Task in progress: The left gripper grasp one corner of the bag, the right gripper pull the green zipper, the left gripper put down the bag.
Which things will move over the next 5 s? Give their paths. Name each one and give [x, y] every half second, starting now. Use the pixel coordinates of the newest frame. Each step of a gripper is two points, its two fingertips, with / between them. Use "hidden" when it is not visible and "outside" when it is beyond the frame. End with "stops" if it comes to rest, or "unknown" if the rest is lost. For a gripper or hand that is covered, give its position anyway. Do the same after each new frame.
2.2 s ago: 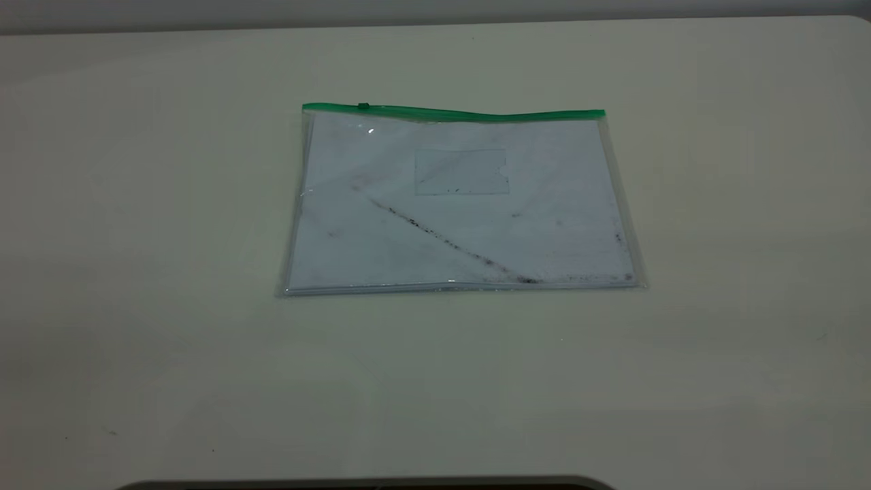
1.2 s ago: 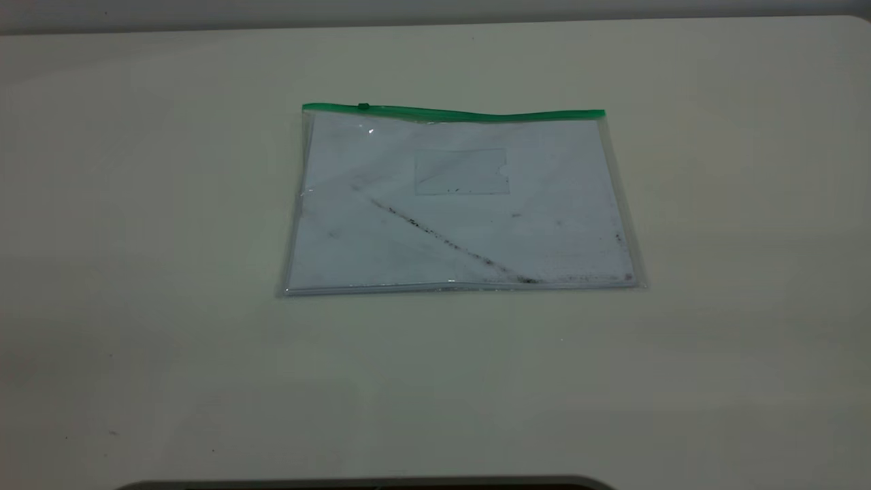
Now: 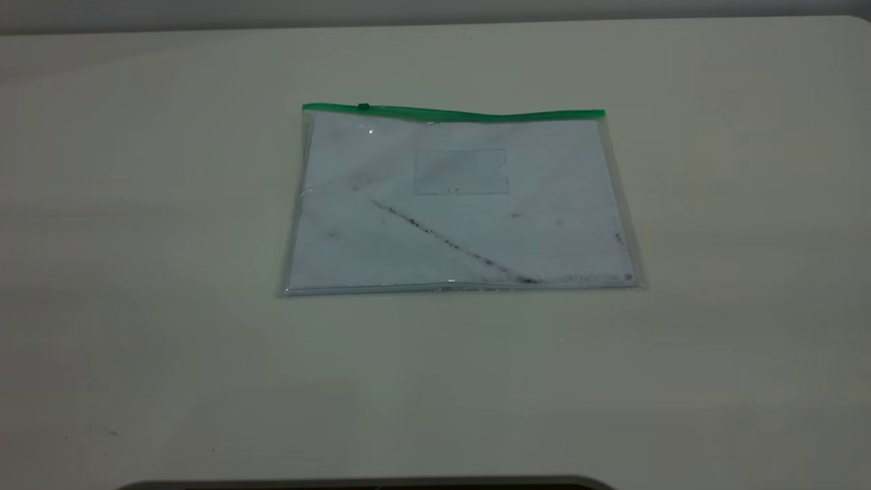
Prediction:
clear document bag with green zipper: [460, 200] [460, 200] [460, 200] [460, 200] [460, 200] [460, 200] [460, 200] [460, 200] [460, 200] [452, 195] [443, 188]
robot's left gripper: outside outside outside [154, 59]/[198, 46] [228, 100]/[265, 89] [280, 124]/[316, 116] [298, 139]/[332, 128] [323, 144]/[352, 129] [335, 146]/[340, 144] [340, 91]/[342, 92] [339, 44]/[339, 47]

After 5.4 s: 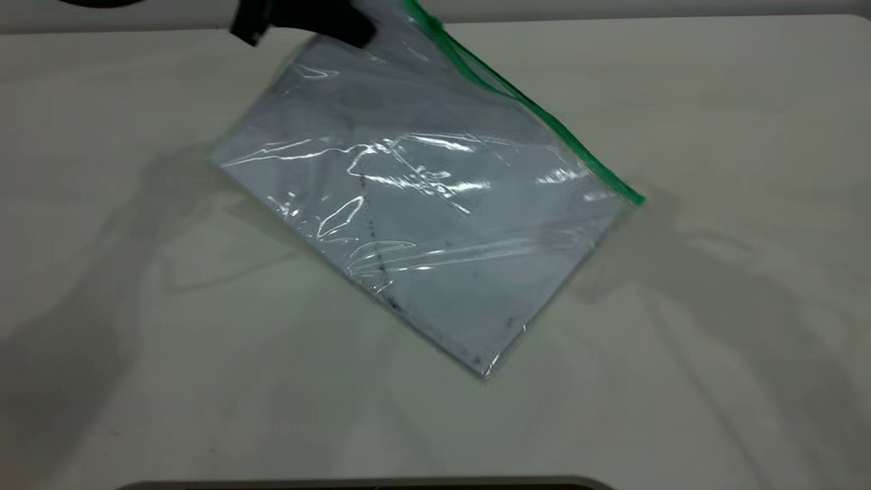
clear document bag with green zipper: [435, 182] [477, 195] [493, 210] [494, 210] [494, 210] [493, 207] [482, 193] [466, 177] [458, 174] [456, 169] [477, 164]
robot's left gripper: [368, 30]/[367, 34] [449, 27]/[447, 31] [481, 43]/[479, 48] [488, 43]/[486, 48] [488, 43]/[486, 48] [488, 42]/[486, 47] [485, 18]/[483, 23] outside/[463, 1] outside outside outside
robot's right gripper: outside [532, 33]/outside [514, 42]/[549, 5] [515, 49]/[540, 22] [520, 65]/[536, 48] [528, 65]/[533, 59] [529, 54]/[532, 51] [527, 72]/[530, 69] [541, 85]/[544, 82] [567, 128]/[570, 126] [621, 173]/[624, 172]

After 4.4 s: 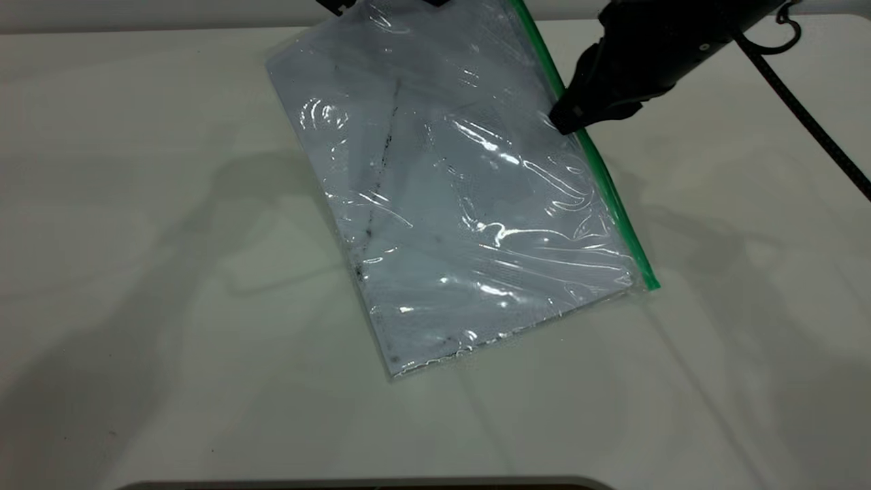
clear document bag with green zipper: [452, 170] [471, 164] [499, 170] [505, 166] [506, 182] [502, 232] [501, 248] stops
robot's left gripper: outside outside outside outside outside [469, 33]/[467, 54] outside outside outside stops
robot's right gripper: [561, 123]/[564, 121] [607, 166]/[610, 165] [675, 209]/[679, 208] [725, 249]/[729, 249] [704, 233]/[725, 234] [696, 215]/[734, 210] [698, 57]/[735, 50] outside outside stops

